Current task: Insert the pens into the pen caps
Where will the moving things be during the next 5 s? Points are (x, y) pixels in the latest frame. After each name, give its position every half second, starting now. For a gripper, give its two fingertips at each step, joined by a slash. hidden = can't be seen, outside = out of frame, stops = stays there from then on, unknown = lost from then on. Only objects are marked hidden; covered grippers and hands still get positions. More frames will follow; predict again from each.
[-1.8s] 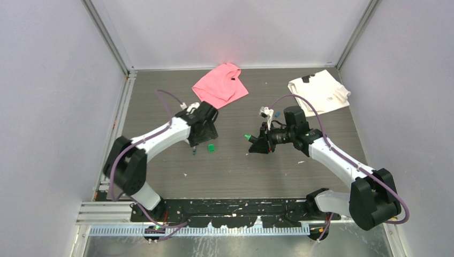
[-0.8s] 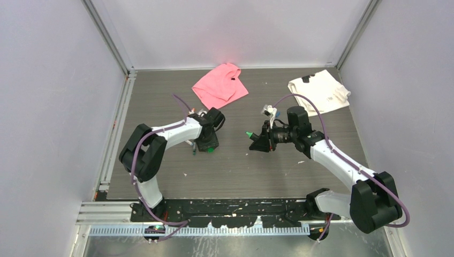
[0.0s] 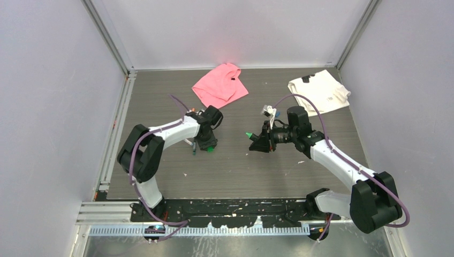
green highlighter cap: (210, 148) (220, 122) (223, 114) (224, 113) (226, 111) (228, 111) (228, 110) (229, 103) hidden hidden hidden
black highlighter with green tip: (255, 138) (247, 131) (240, 126) (237, 123) (236, 120) (235, 118) (234, 116) (234, 110) hidden hidden hidden
robot's left gripper: (207, 149)/(212, 147) (218, 118)/(222, 114) (221, 113)/(224, 108) (222, 111)/(225, 107) (223, 111)/(226, 107) (224, 111)/(227, 107) (226, 111)/(229, 107) (227, 102)/(230, 98) (228, 87)/(233, 86) (228, 88)/(236, 87) (223, 91)/(239, 90)
robot's right gripper: (249, 148)/(250, 146) (242, 136)/(243, 133) (234, 135)/(235, 133) (231, 131)/(233, 130) (229, 129)/(231, 128) (228, 126)/(230, 125) (226, 125)/(228, 124) (224, 117)/(226, 115) (221, 104)/(222, 102) (220, 102)/(221, 100) (222, 99)/(223, 97)

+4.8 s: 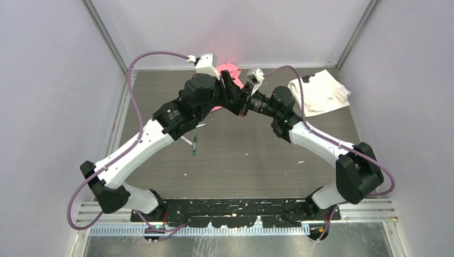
robot's left gripper: (226, 89)/(240, 88) (212, 89)/(233, 92) (222, 75)/(232, 84) (237, 78)/(240, 83) (240, 79)/(242, 82) (243, 80)/(244, 82) (243, 81)/(243, 82) (241, 80)/(241, 82) (238, 79)/(239, 80) stops
robot's right gripper: (220, 102)/(222, 99) (225, 99)/(226, 96) (227, 106)/(228, 103) (228, 109)/(228, 106) (228, 109)/(228, 106) (228, 109)/(228, 106) (229, 107)/(229, 105) (229, 107)/(228, 105) (230, 104)/(229, 102) stops

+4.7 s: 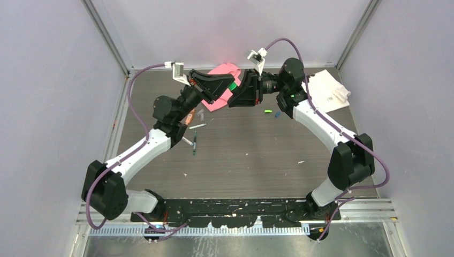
green highlighter cap: (232, 86) (234, 85) (235, 85) (234, 84) (233, 87) (252, 92) (282, 107) (290, 114) stops
black highlighter with green tip: (238, 94) (240, 93) (241, 92) (241, 90) (242, 94) (258, 100) (286, 115) (294, 122) stops
robot's left gripper: (236, 80)/(237, 81) (237, 82)/(238, 83) (237, 80)/(239, 81) (240, 80)/(241, 82) (237, 86)/(242, 88) (219, 96)/(228, 101) (205, 114)/(218, 115) (202, 117)/(216, 117) (197, 124)/(212, 124) (194, 131)/(209, 131) (193, 131)/(198, 131)
robot's right gripper: (228, 104)/(227, 102) (228, 104)/(227, 102) (229, 101)/(227, 99) (231, 100)/(230, 98) (228, 103)/(227, 101) (248, 106)/(249, 104) (284, 123)/(287, 122) (291, 125)/(296, 125) (299, 115)/(308, 115) (287, 111)/(293, 112) (285, 113)/(290, 115)

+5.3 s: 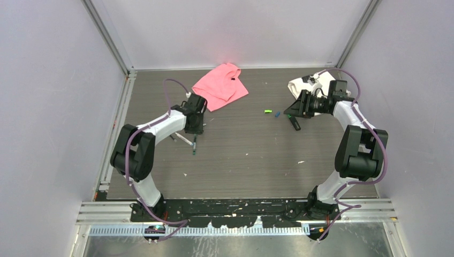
thin green pen: (194, 143) (195, 143) (196, 143) (205, 138) (222, 119) (230, 110) (232, 108) (235, 111) (242, 117) stops
robot's left gripper: (194, 132)/(199, 133) (194, 136)/(199, 136) (196, 137)/(198, 137) (207, 132)/(208, 132) (222, 110)/(223, 110) (227, 101)/(228, 101) (228, 100)/(229, 99) (206, 100)/(215, 97) (193, 111)/(206, 114) (196, 113)/(202, 114) (201, 118)/(205, 117)
robot's right gripper: (285, 112)/(290, 114) (284, 112)/(289, 114) (283, 113)/(288, 114) (280, 114)/(285, 116) (251, 122)/(255, 121) (232, 116)/(236, 117) (226, 114)/(227, 114) (231, 120)/(231, 120) (240, 125)/(241, 124) stops

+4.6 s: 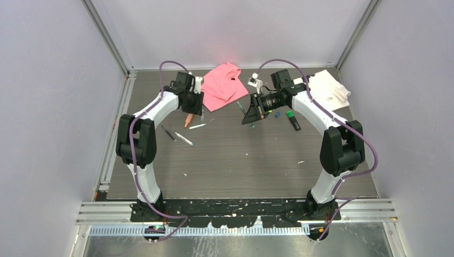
clear pen cap: (201, 114) hidden (206, 118) (209, 122) (212, 132) (209, 144) stops
robot's left gripper: (196, 113)/(202, 114) (201, 118)/(206, 117) (202, 114)/(206, 114) (207, 116)/(210, 116) (213, 127)/(215, 126) (204, 140)/(212, 139) (205, 135)/(213, 134) (205, 121)/(213, 121) (195, 116)/(203, 115) (204, 138)/(211, 138) (206, 143)/(211, 143)

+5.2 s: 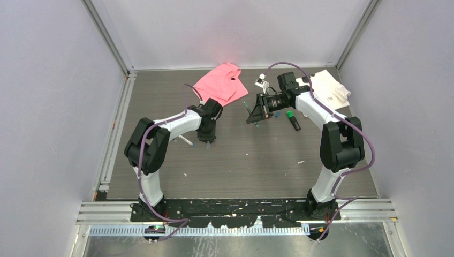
thin green pen: (250, 114) (251, 114) (250, 115) (243, 121) (236, 128) (230, 133) (230, 133) (229, 131) (226, 131) (227, 128) (228, 126)
clear pen cap: (209, 144) (210, 142) (214, 131) (216, 127) (218, 123) (220, 120) (221, 122) (222, 121) (218, 120) (219, 116) (221, 114)
robot's left gripper: (208, 142)/(211, 142) (208, 141)/(211, 141) (212, 128)/(214, 127) (217, 120)/(218, 118) (217, 118)/(218, 116) (217, 118)/(218, 116) (218, 119)/(219, 117) (219, 119)/(221, 117) (216, 117)/(218, 115) (218, 119)/(219, 118) (212, 118)/(217, 113)
robot's right gripper: (247, 122)/(248, 122) (247, 122)/(248, 122) (248, 123)/(248, 123) (232, 143)/(233, 143) (230, 142)/(231, 142) (230, 143)/(231, 142) (229, 142)/(230, 141) (228, 141)/(229, 140) (225, 139)/(226, 139) (225, 135)/(226, 135) (226, 136)/(227, 135)

